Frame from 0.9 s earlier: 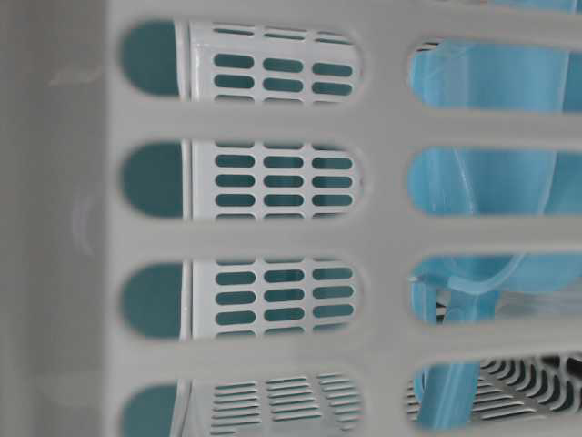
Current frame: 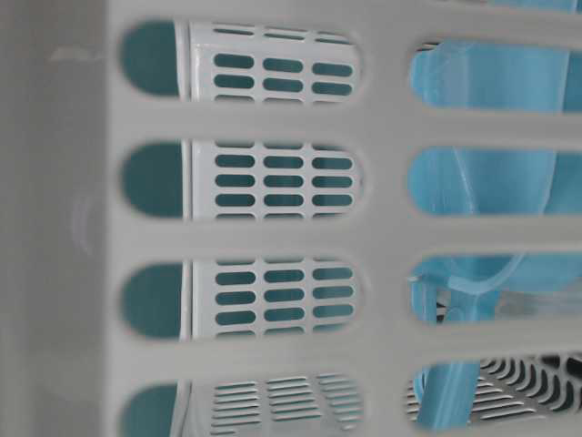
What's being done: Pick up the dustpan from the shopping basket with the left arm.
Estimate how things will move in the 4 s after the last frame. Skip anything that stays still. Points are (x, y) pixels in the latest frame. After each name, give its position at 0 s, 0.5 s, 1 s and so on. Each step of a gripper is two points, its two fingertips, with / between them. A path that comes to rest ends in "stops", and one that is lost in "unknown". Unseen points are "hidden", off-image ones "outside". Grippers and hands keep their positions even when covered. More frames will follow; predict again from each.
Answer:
blue plastic dustpan: (498, 178) (498, 178) (498, 178) (498, 178) (488, 174) (241, 115) hidden hidden hidden
left gripper: outside outside outside (432, 331)/(452, 378) (489, 347)/(508, 369) outside outside outside outside

